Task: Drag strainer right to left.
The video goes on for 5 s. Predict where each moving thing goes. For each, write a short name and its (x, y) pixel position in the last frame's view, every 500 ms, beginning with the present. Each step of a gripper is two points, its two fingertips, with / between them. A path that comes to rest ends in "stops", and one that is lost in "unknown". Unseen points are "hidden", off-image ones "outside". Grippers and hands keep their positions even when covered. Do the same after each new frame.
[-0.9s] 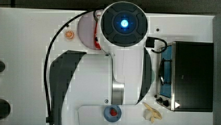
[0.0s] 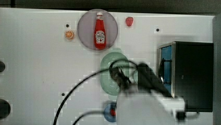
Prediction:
green oval strainer: (115, 74) (115, 74) (115, 74) (115, 74) (112, 74) (111, 74) (100, 73) (87, 74) (77, 75) (67, 74) (60, 75)
gripper: (136, 95)/(119, 74) (125, 84)/(116, 68) (115, 79)/(111, 64) (114, 81)/(112, 67) (109, 84)/(108, 71) (103, 82)/(102, 68) (91, 81)/(90, 67) (78, 82)/(78, 69) (67, 83)/(67, 69) (56, 81)/(56, 67) (52, 81)/(51, 68)

